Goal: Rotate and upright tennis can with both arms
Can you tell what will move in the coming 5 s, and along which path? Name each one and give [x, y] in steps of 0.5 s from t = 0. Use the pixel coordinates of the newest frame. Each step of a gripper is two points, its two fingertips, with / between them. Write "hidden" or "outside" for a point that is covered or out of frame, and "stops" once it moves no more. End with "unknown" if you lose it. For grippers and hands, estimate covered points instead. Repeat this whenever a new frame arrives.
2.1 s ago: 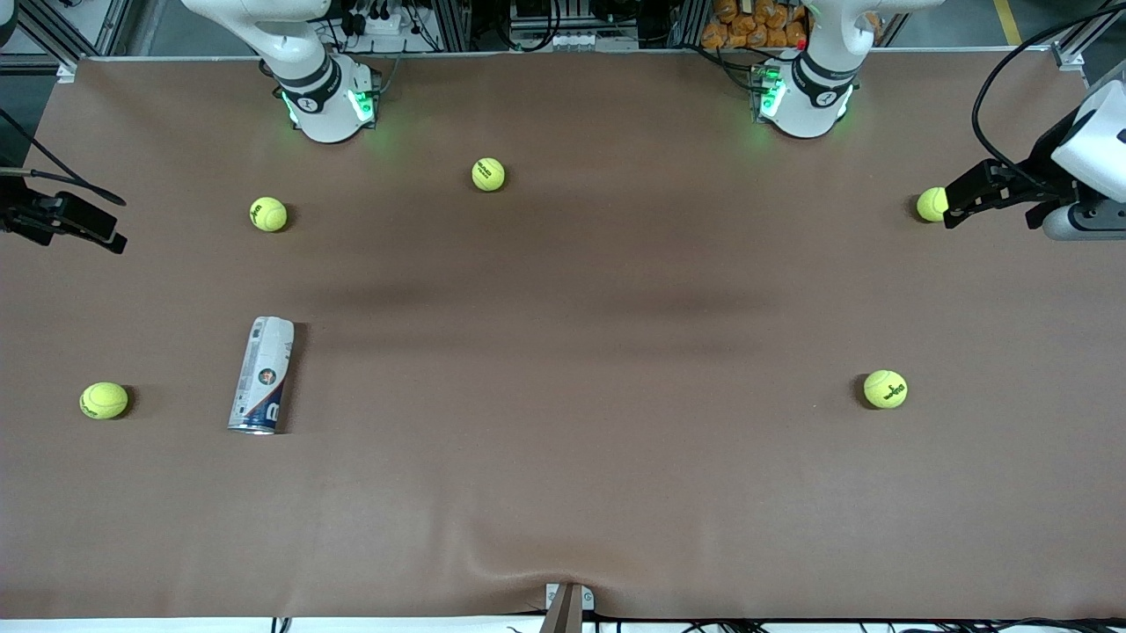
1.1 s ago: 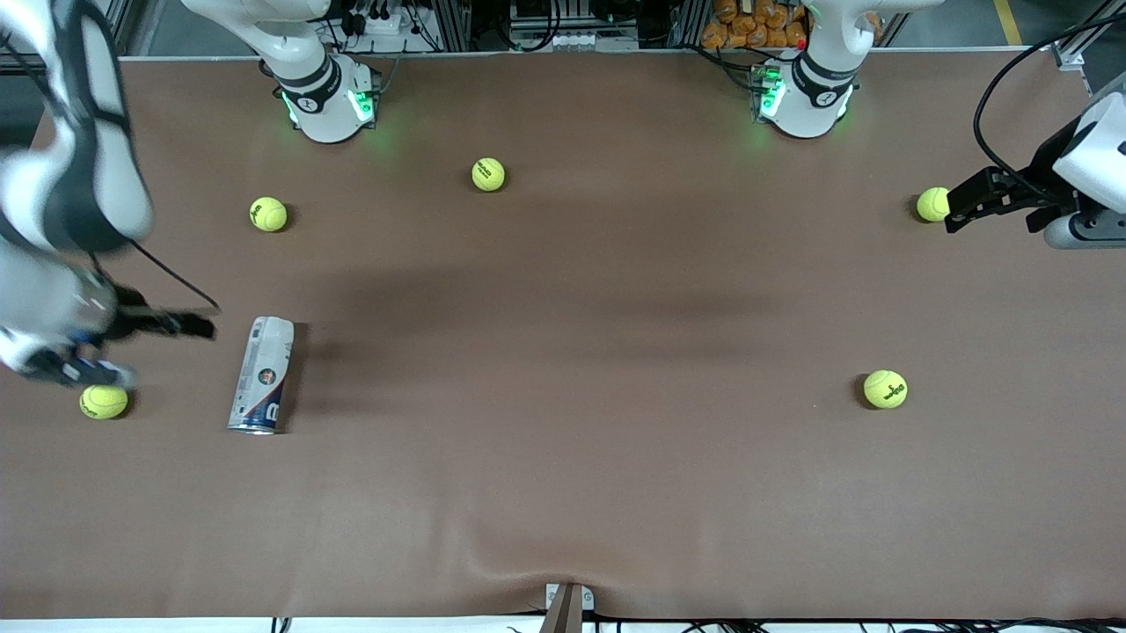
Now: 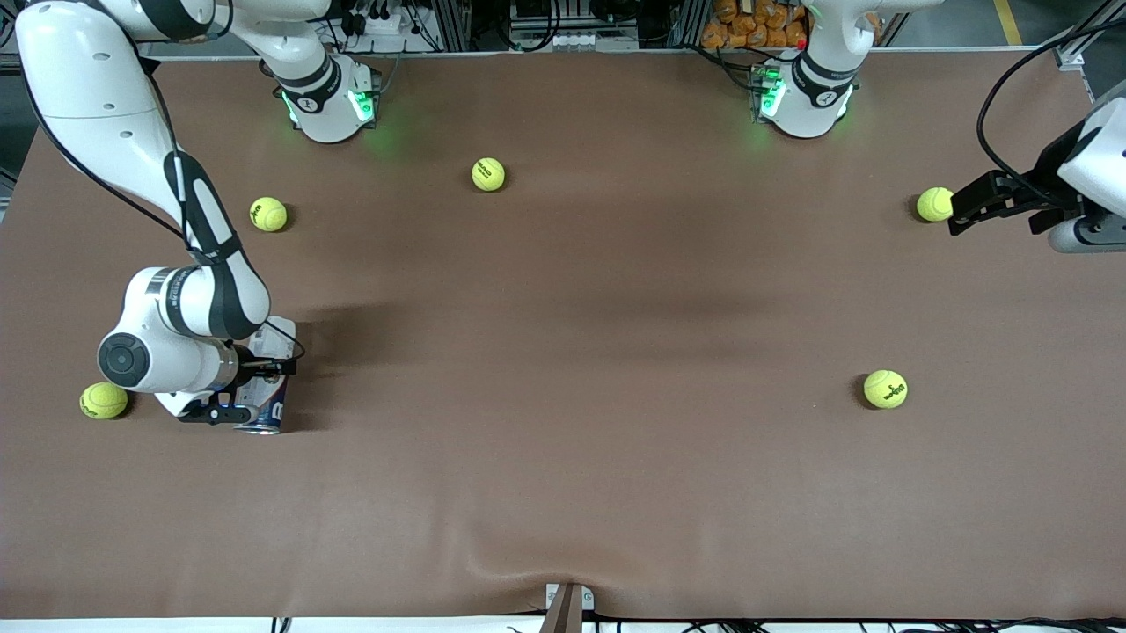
white and blue tennis can: [264, 375] [223, 396] [299, 404] [466, 365] [540, 360] [548, 380] [549, 396] stops
robot's left gripper: [954, 229]/[1029, 227] [961, 230]/[1035, 227] [960, 230]/[1035, 227] [965, 230]/[1039, 227] [964, 232]/[1038, 228] [961, 234]/[1035, 231] [961, 234]/[1034, 231] [924, 246]/[991, 246] [822, 321]/[870, 321] [733, 375]/[761, 364] [655, 399]/[671, 379]
robot's right gripper: [256, 363]/[289, 363] [220, 389]/[243, 381] [297, 406]/[320, 385] [464, 372]/[474, 347] [535, 376]/[538, 351] [536, 393]/[543, 350] [533, 399]/[546, 355] [451, 410]/[483, 366] [304, 401]/[359, 368] [153, 364]/[213, 349] [134, 281]/[197, 277]

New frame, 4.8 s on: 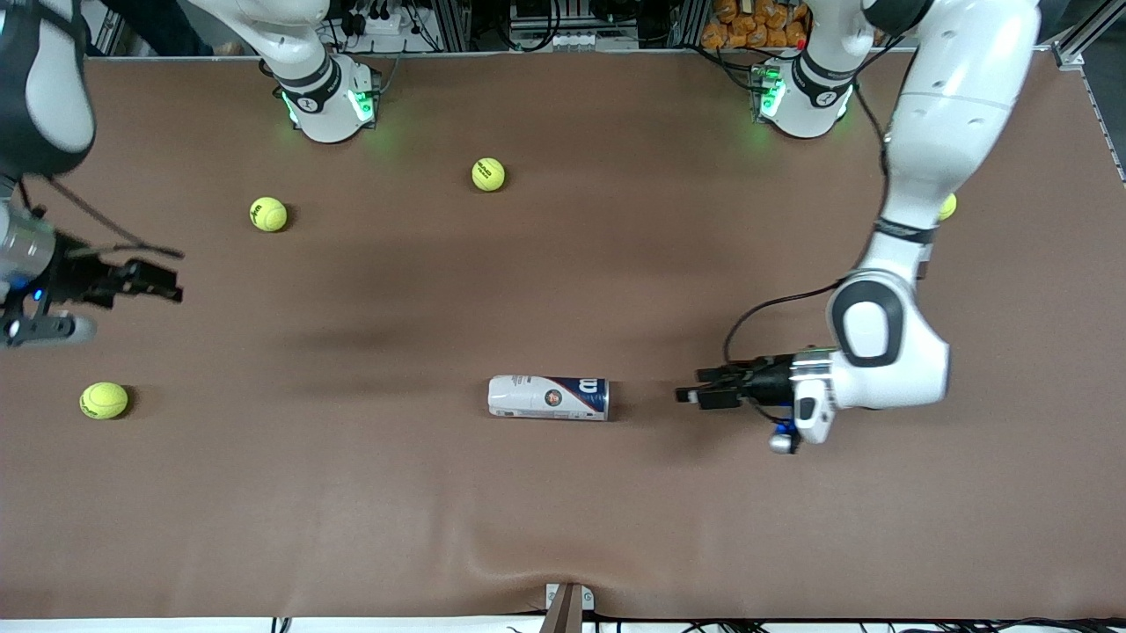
white and blue tennis can: [549, 397] [549, 397] [549, 397] [548, 397] [555, 389] [570, 374] [583, 353] [588, 325] [595, 312] stops
robot's left gripper: [678, 395]/[697, 377] [636, 401]/[646, 385] [613, 405]/[621, 393] [589, 400]/[594, 393] [584, 400]/[584, 399] [595, 380]/[597, 380] [589, 346]/[591, 346] [575, 309]/[578, 309] [574, 296]/[577, 296] [567, 297]/[586, 298] [553, 298]/[609, 300]
robot's right gripper: [115, 303]/[178, 296] [131, 277]/[194, 274] [70, 262]/[136, 260] [58, 246]/[126, 244] [55, 247]/[124, 240] [50, 238]/[118, 238] [47, 235]/[115, 235] [46, 235]/[115, 235] [52, 235]/[121, 235] stops

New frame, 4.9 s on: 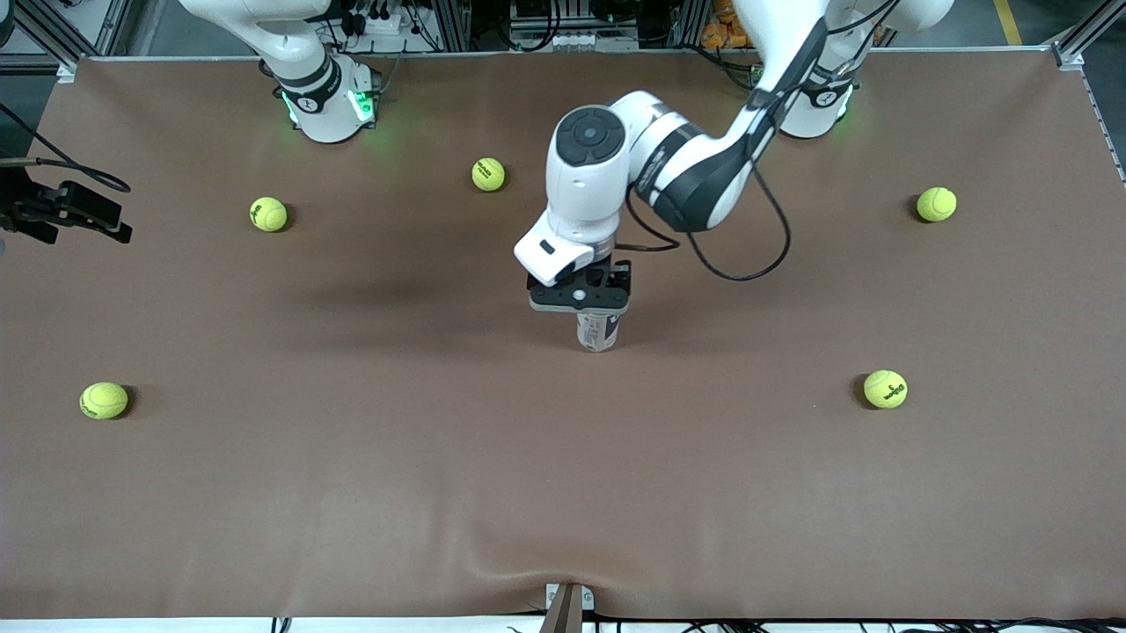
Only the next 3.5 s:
robot's left gripper: [549, 298]/[602, 301] [660, 297]/[726, 290] [856, 274]/[933, 272] [918, 233]/[997, 228] [936, 218]/[1011, 210] [947, 214]/[1021, 203] [946, 209]/[1023, 203] [966, 208]/[1045, 202]

